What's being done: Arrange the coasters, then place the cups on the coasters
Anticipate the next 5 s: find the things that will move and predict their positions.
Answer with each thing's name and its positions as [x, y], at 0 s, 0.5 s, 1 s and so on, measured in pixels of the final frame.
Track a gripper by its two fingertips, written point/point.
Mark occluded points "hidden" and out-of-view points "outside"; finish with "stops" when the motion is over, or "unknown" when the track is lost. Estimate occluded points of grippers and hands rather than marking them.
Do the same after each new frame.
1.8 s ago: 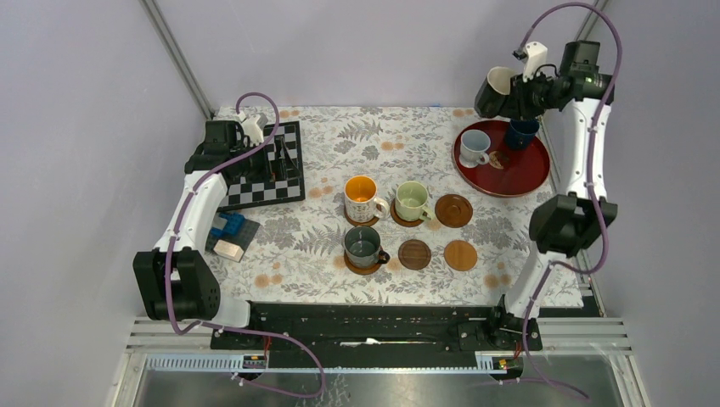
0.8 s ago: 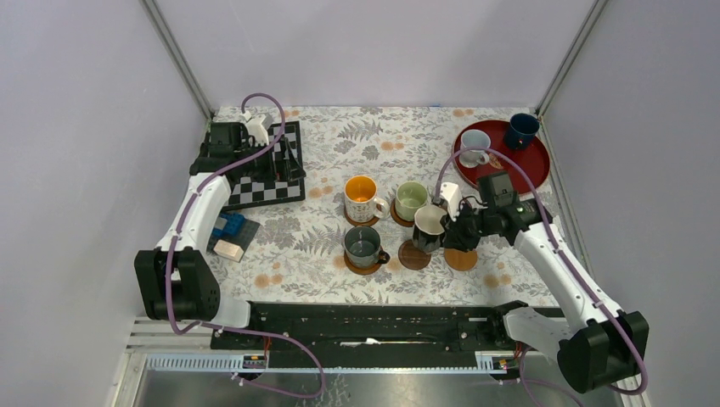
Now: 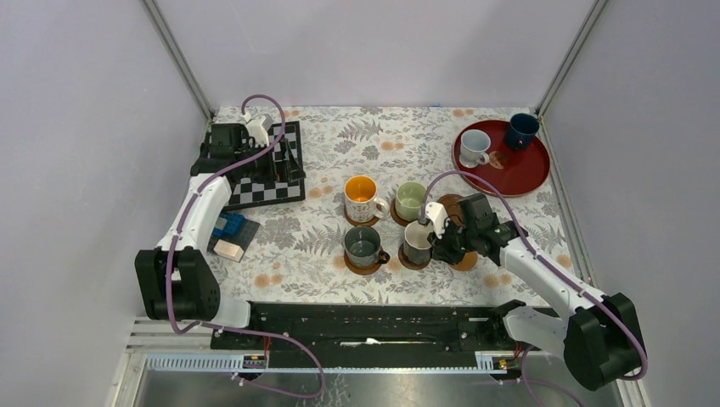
robot's right gripper: [433, 256]/[435, 252] [431, 255]/[432, 251] [430, 255]/[432, 251] [431, 258]/[433, 254] [431, 257]/[432, 253] [429, 273]/[438, 252] [427, 258]/[436, 231] [443, 236]/[448, 227] [447, 251]/[451, 243] [442, 259]/[446, 250] [440, 261]/[444, 250]

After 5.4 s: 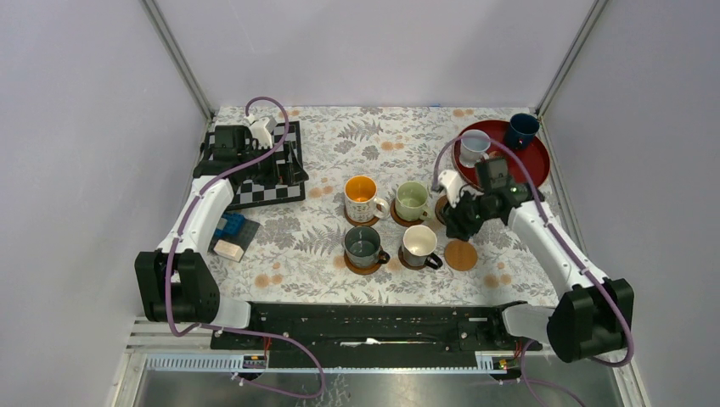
dark blue mug: [521, 130] [521, 130] [521, 130] [519, 130] [516, 127] [517, 120] [518, 112] [507, 125] [487, 155] [461, 199] [460, 200]
robot's right gripper: [447, 235]/[454, 224] [488, 176]/[502, 169] [506, 155]/[525, 154] [510, 140]/[528, 140] [514, 140]/[523, 141] [517, 141]/[520, 141] [517, 137]/[521, 137] [523, 122]/[527, 121] [492, 173]/[496, 171] [471, 214]/[474, 212] [469, 215]/[471, 213]

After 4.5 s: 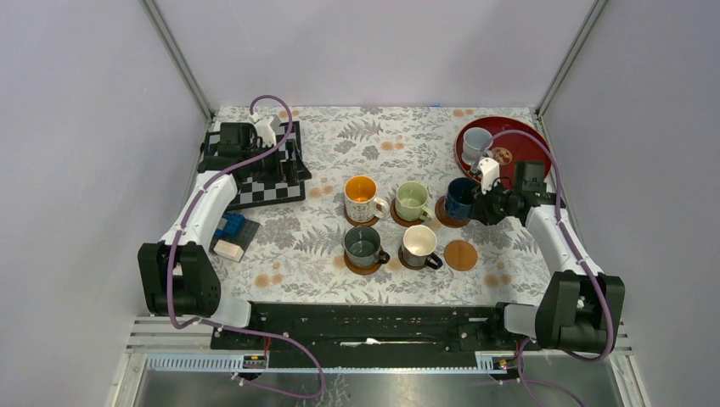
pale blue mug: [477, 146] [477, 146] [477, 146] [477, 146] [477, 146] [477, 146] [477, 146] [477, 146] [477, 146] [476, 145] [482, 131]
robot's right gripper: [471, 214]/[474, 212] [469, 215]/[471, 213] [467, 218]/[470, 215] [464, 218]/[469, 214] [459, 220]/[477, 205] [471, 153]/[495, 140] [485, 158]/[503, 151] [483, 160]/[497, 154] [481, 159]/[490, 155] [484, 158]/[486, 156] [491, 145]/[494, 144]

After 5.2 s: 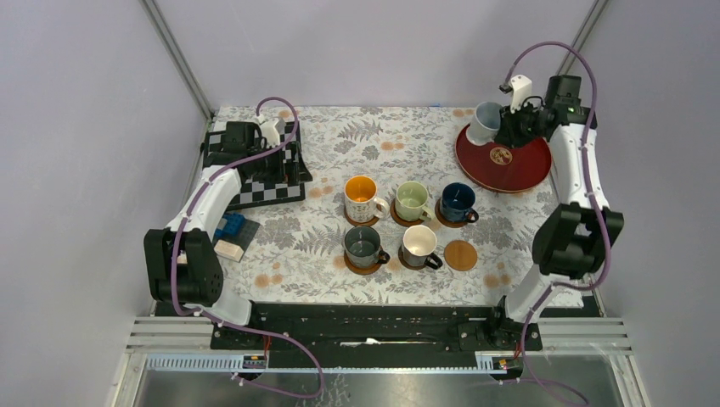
pale blue mug: [485, 124] [476, 182] [469, 231] [467, 245] stops
robot's right gripper: [495, 140]/[498, 138] [490, 198]/[492, 195] [484, 248]/[486, 245] [481, 261]/[483, 258] [479, 262]/[482, 259] [479, 262]/[482, 259] [476, 268]/[485, 257] [477, 268]/[486, 258] [476, 268]/[487, 254] [476, 269]/[488, 255] [474, 270]/[491, 250]

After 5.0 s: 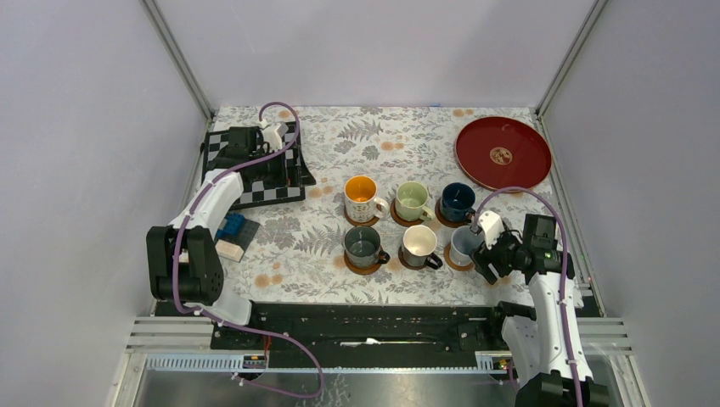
round red tray: [503, 154] [503, 154] [503, 154] [503, 154] [503, 154] [499, 155] [472, 153] [444, 152] [424, 148] [407, 145] [404, 147]
robot's right gripper: [475, 268]/[491, 250] [476, 238]/[498, 215] [491, 166]/[513, 158] [481, 163]/[500, 159] [443, 155]/[460, 151] [445, 157]/[453, 156] [424, 162]/[427, 160] [400, 169]/[402, 167] [387, 172]/[388, 170] [375, 174]/[376, 172] [377, 184]/[380, 179]

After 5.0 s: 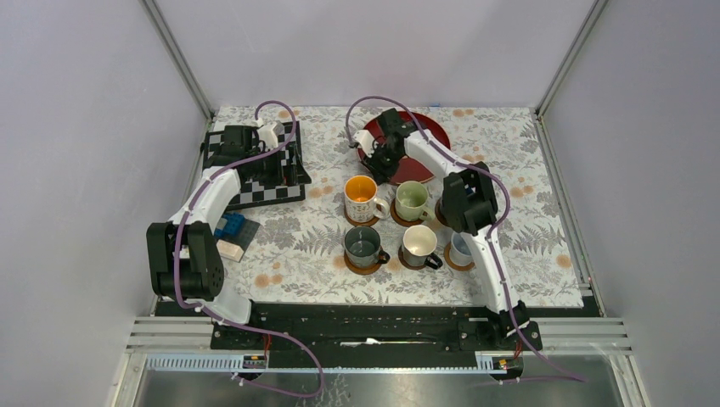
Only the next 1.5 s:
robot's left gripper: [287, 181]/[310, 180] [283, 168]/[307, 168] [272, 146]/[299, 149] [266, 174]/[291, 175]
robot's right gripper: [377, 184]/[380, 179] [370, 153]/[382, 135] [468, 121]/[492, 113] [489, 176]/[513, 174]

